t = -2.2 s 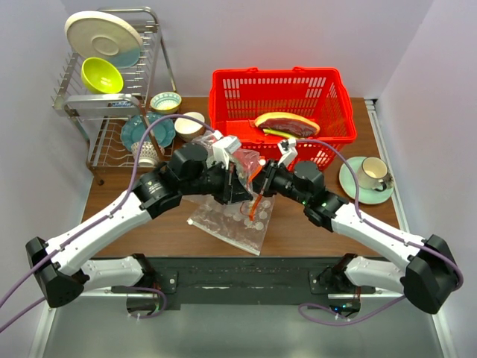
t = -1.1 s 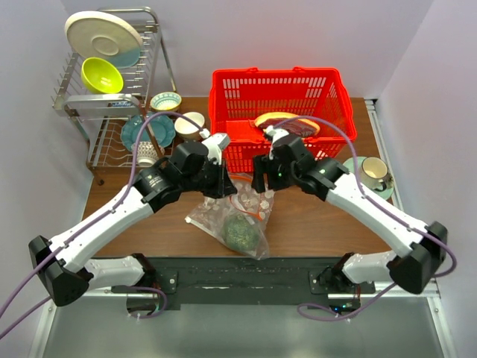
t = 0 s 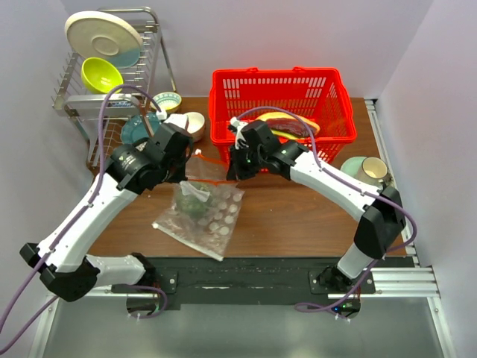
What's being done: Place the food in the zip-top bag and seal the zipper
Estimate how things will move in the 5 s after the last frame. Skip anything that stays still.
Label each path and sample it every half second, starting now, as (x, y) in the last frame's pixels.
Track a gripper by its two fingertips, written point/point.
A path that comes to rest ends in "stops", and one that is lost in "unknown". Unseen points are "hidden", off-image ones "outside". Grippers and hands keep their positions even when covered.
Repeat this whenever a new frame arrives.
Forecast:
clear zip-top bag with orange zipper: (203, 190) (189, 192) (196, 187) (198, 187) (198, 187) (198, 187) (198, 187) (198, 187) (200, 187) (208, 186) (223, 183)
round green melon: (193, 200) (188, 194) (191, 196) (193, 195) (193, 195) (193, 195) (193, 195) (193, 195) (194, 196) (203, 195) (222, 191)
celery stalk: (287, 136) (287, 136) (287, 136) (287, 136) (287, 136) (288, 132) (292, 114) (292, 90) (282, 92) (264, 99) (243, 120)
dark red meat slab with orange rind: (287, 125) (287, 125) (287, 125) (287, 125) (286, 124) (283, 121) (277, 113) (281, 114) stops
robot's left gripper: (178, 171)/(178, 171) (183, 176)/(183, 176) (195, 172)/(195, 172) (199, 175)/(199, 175) (200, 178)/(200, 178) (200, 177)/(200, 177) (201, 177)/(201, 177) (201, 178)/(201, 178) (202, 177)/(202, 177) (206, 175)/(206, 175) (215, 171)/(215, 171)
robot's right gripper: (229, 177)/(229, 177) (238, 123)/(245, 122) (282, 92)/(294, 93) (295, 120)/(308, 117) (296, 140)/(314, 135) (301, 145)/(303, 145) (297, 115)/(301, 115) (292, 101)/(296, 100) (282, 101)/(285, 100) (253, 122)/(254, 120) (241, 147)/(241, 144)

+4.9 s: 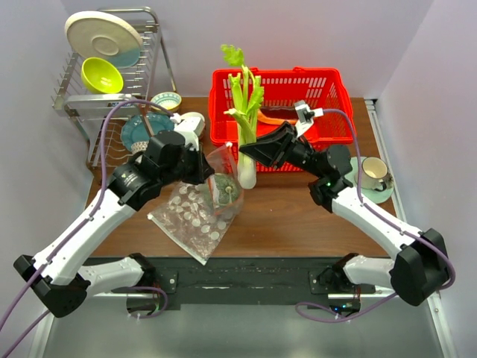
clear zip-top bag with orange zipper: (221, 183) (226, 185) (224, 183) (221, 183) (221, 184) (220, 186) (224, 186) (229, 186) (222, 186) (230, 188) (228, 188)
round green melon: (222, 189) (221, 194) (217, 193) (214, 192) (212, 192) (214, 194) (216, 194) (220, 194) (207, 190) (218, 193) (215, 193)
celery stalk: (244, 121) (237, 120) (248, 89) (249, 102) (240, 113) (236, 125) (233, 127) (234, 139) (235, 157) (233, 160) (234, 162)
robot's left gripper: (213, 170)/(213, 170) (219, 169)/(219, 169) (218, 169)/(218, 169) (213, 168)/(213, 168) (212, 167)/(212, 167) (219, 168)/(219, 168) (220, 169)/(220, 169) (224, 164)/(224, 164) stops
robot's right gripper: (241, 147)/(241, 143) (235, 147)/(235, 144) (252, 92)/(257, 90) (254, 109)/(259, 107) (240, 130)/(243, 126) (230, 143)/(230, 140) (228, 151)/(227, 148) (229, 161)/(231, 147) (234, 169)/(243, 146) (234, 167)/(245, 144) (227, 165)/(236, 140)

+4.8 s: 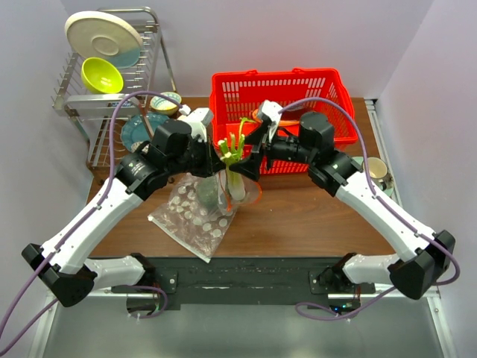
clear zip-top bag with orange zipper: (227, 186) (230, 190) (236, 192) (242, 195) (235, 189) (233, 192) (234, 211) (209, 218) (231, 205) (238, 207) (238, 213)
round green melon: (214, 192) (219, 195) (229, 200) (239, 204) (231, 198) (224, 203) (223, 224) (200, 227) (223, 214) (231, 214) (228, 220)
celery stalk: (235, 162) (234, 161) (244, 161) (251, 161) (243, 180) (246, 187) (255, 186) (233, 196) (245, 176) (250, 176) (251, 183)
robot's left gripper: (224, 165)/(224, 165) (225, 168)/(225, 168) (225, 170)/(225, 170) (232, 172)/(232, 172) (239, 173)/(239, 173) (240, 180)/(240, 180) (236, 182)/(236, 182) (236, 181)/(236, 181) (237, 171)/(237, 171) (226, 176)/(235, 176) (219, 145)/(236, 148)
robot's right gripper: (230, 167)/(240, 142) (219, 169)/(222, 143) (229, 163)/(229, 161) (243, 151)/(244, 148) (230, 177)/(231, 174) (241, 196)/(242, 194) (261, 172)/(263, 171) (244, 188)/(246, 187) (245, 163)/(247, 161) (244, 162)/(246, 160) (241, 170)/(242, 168)

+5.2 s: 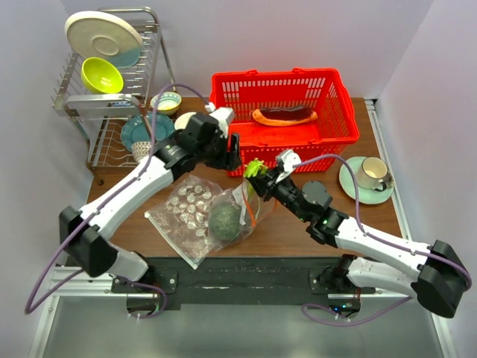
celery stalk: (252, 184) (254, 187) (255, 187) (256, 188) (260, 187) (263, 187) (264, 187) stops
robot's left gripper: (224, 159)/(240, 163) (233, 154)/(249, 160) (243, 163)/(255, 169) (251, 175)/(253, 177) (249, 155)/(249, 155) (246, 161)/(256, 166) (245, 173)/(256, 179) (250, 180)/(259, 185) (256, 179)/(256, 179) (243, 180)/(256, 185) (247, 190)/(261, 195)
robot's right gripper: (245, 173)/(247, 171) (249, 175)/(250, 174) (250, 177)/(252, 175) (251, 176)/(252, 175) (257, 175)/(259, 174) (260, 174)/(262, 173) stops

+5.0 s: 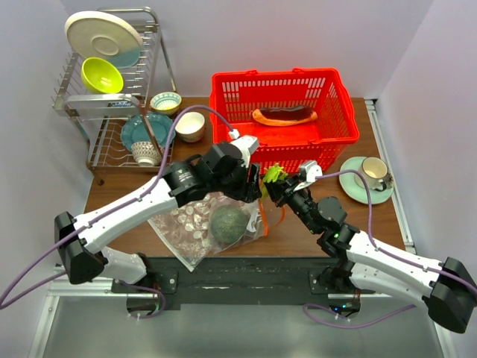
clear zip-top bag with orange zipper: (242, 217) (243, 217) (239, 204) (226, 199) (264, 202) (252, 203) (248, 201) (259, 199) (256, 202) (250, 204) (251, 205)
round green melon: (228, 225) (230, 225) (233, 212) (217, 201) (259, 196) (241, 199) (239, 201) (264, 208) (261, 211) (253, 213) (253, 213)
celery stalk: (267, 186) (267, 186) (264, 189) (254, 190) (261, 215) (255, 224) (251, 224) (243, 209) (242, 204) (238, 205) (234, 204)
robot's left gripper: (247, 190)/(260, 195) (255, 194)/(255, 194) (253, 179)/(253, 179) (253, 174)/(253, 174) (258, 180)/(258, 180) (257, 181)/(257, 181) (254, 180)/(254, 180) (239, 179)/(239, 179) (234, 182)/(234, 182) (228, 161)/(241, 170) (248, 187)/(255, 197)
robot's right gripper: (262, 176)/(264, 174) (263, 176)/(265, 175) (258, 179)/(260, 177) (244, 194)/(256, 176) (259, 168)/(280, 147) (266, 187)/(286, 178) (269, 208)/(275, 206) (276, 168)/(276, 168) (271, 191)/(271, 191) (262, 190)/(262, 190) (262, 188)/(262, 188)

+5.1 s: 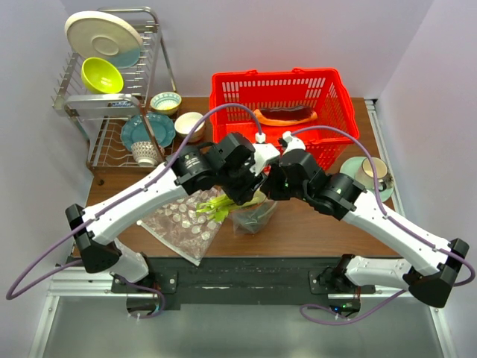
clear zip-top bag with orange zipper: (252, 205) (256, 206) (259, 208) (265, 207) (277, 205) (264, 200) (233, 198) (237, 203) (249, 207) (253, 198) (245, 179)
round green melon: (253, 213) (256, 216) (260, 219) (268, 218) (282, 214) (273, 210) (239, 210) (244, 212) (258, 216) (261, 208) (252, 189)
celery stalk: (234, 203) (237, 203) (241, 203) (245, 206) (254, 203) (246, 200) (224, 196) (225, 195) (234, 199) (241, 194) (241, 179)
robot's left gripper: (244, 189)/(251, 198) (239, 188)/(251, 201) (233, 194)/(241, 203) (238, 209)/(238, 209) (251, 198)/(251, 198) (255, 189)/(255, 189) (226, 185)/(226, 185) (231, 182)/(231, 182) (235, 193)/(235, 193) (242, 188)/(242, 188) (239, 165)/(239, 165)
robot's right gripper: (262, 187)/(262, 187) (265, 190)/(265, 190) (269, 185)/(269, 185) (269, 186)/(269, 186) (264, 186)/(264, 186) (257, 183)/(257, 183) (230, 186)/(230, 186) (232, 191)/(232, 191) (234, 187)/(234, 187) (237, 181)/(237, 181) (236, 174)/(236, 174)

